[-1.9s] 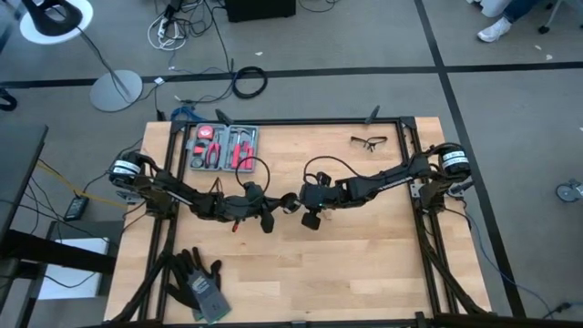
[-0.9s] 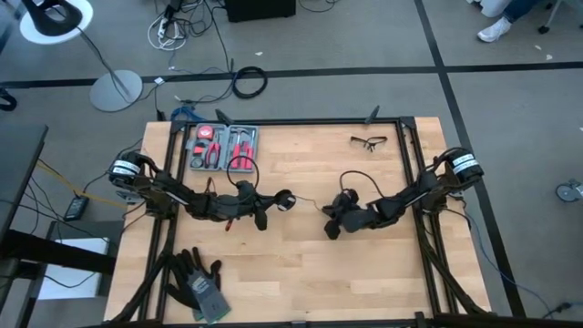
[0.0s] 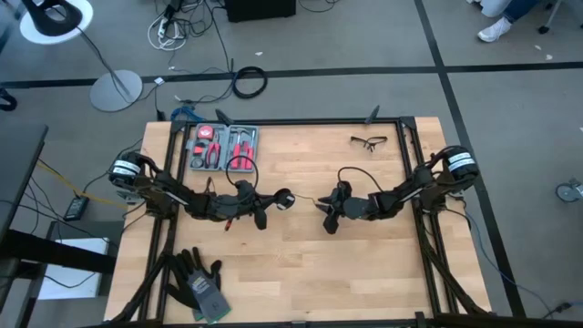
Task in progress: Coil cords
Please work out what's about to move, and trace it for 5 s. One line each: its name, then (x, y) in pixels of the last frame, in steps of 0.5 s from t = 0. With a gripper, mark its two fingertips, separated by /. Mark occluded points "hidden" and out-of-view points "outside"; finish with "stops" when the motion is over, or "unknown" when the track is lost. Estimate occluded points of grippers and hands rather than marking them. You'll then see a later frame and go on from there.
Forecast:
black wire spool: (284, 199) (284, 198) (284, 198) (286, 196) (286, 188) (284, 186) (284, 192) (287, 194) (289, 197) stops
robot's left gripper: (277, 198)/(277, 198) (277, 197)/(277, 197) (277, 197)/(277, 197) (278, 195)/(278, 195) (278, 187)/(278, 187) (277, 185)/(277, 185) (278, 196)/(278, 196) (284, 200)/(284, 200) stops
robot's right gripper: (316, 205)/(318, 200) (311, 208)/(312, 205) (311, 218)/(311, 217) (308, 217)/(308, 217) (294, 204)/(294, 204) (291, 220)/(291, 220) (294, 230)/(294, 230) (292, 235)/(292, 234) (306, 235)/(307, 231) (319, 225)/(320, 220) (307, 230)/(308, 226)

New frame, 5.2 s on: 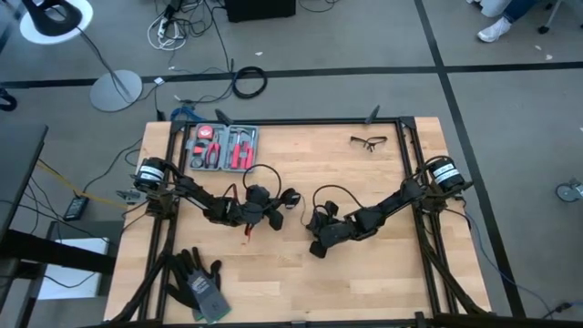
black wire spool: (291, 199) (296, 198) (296, 196) (294, 199) (294, 205) stops
robot's right gripper: (307, 228)/(307, 227) (303, 225)/(303, 225) (291, 216)/(291, 216) (292, 207)/(292, 207) (305, 193)/(305, 193) (311, 200)/(311, 200) (309, 215)/(309, 215) (306, 218)/(306, 218) (299, 222)/(299, 220) (295, 229)/(296, 225) (304, 220)/(305, 217)

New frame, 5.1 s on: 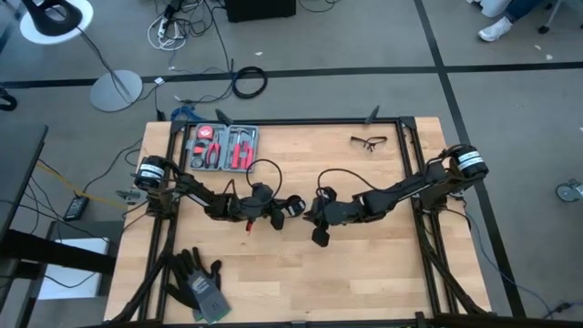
robot's right gripper: (304, 219)/(305, 216) (293, 230)/(293, 227) (286, 228)/(285, 224) (284, 228)/(284, 223) (283, 225)/(283, 224) (287, 214)/(287, 214) (291, 203)/(291, 203) (308, 202)/(308, 202) (301, 222)/(301, 222) (297, 220)/(297, 220) (320, 207)/(320, 207)

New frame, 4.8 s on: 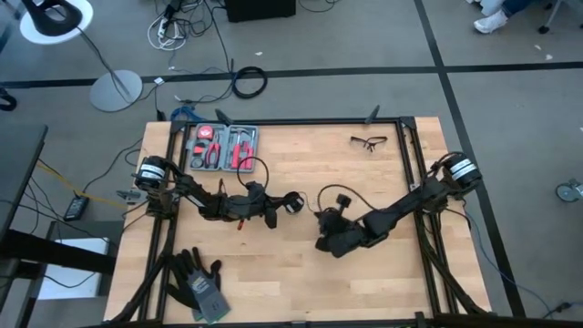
robot's right gripper: (315, 213)/(315, 213) (324, 200)/(324, 200) (315, 210)/(317, 206) (314, 209)/(317, 202) (308, 212)/(310, 207) (300, 218)/(300, 218) (284, 223)/(284, 223) (281, 214)/(281, 214) (291, 198)/(291, 198) (304, 197)/(304, 197) (307, 210)/(307, 210)

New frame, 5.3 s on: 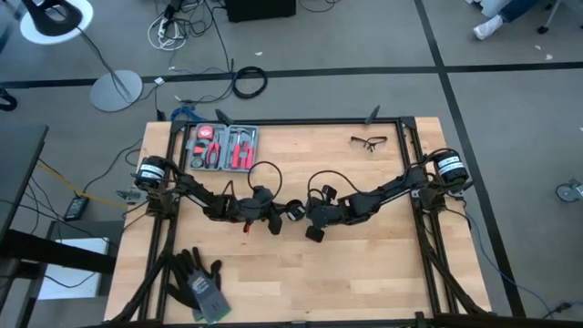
robot's left gripper: (288, 206)/(288, 206) (289, 206)/(289, 206) (289, 206)/(289, 206) (289, 206)/(289, 206) (288, 204)/(289, 206) (282, 204)/(285, 207) (272, 198)/(275, 201) (268, 196)/(271, 200) (268, 197)/(271, 201) (273, 205)/(275, 209) (260, 205)/(261, 211)
robot's right gripper: (307, 213)/(307, 213) (316, 215)/(316, 215) (321, 217)/(321, 217) (315, 219)/(315, 219) (307, 216)/(307, 216) (307, 216)/(307, 216) (306, 217)/(307, 215) (310, 223)/(312, 218) (316, 222)/(317, 217) (320, 219)/(321, 214) (336, 213)/(336, 208)

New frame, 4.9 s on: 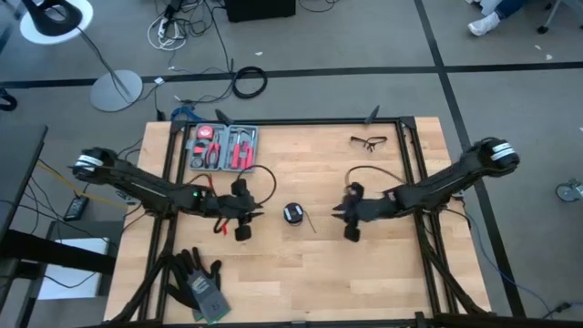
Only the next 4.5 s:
robot's right gripper: (332, 215)/(332, 210) (346, 210)/(347, 205) stops

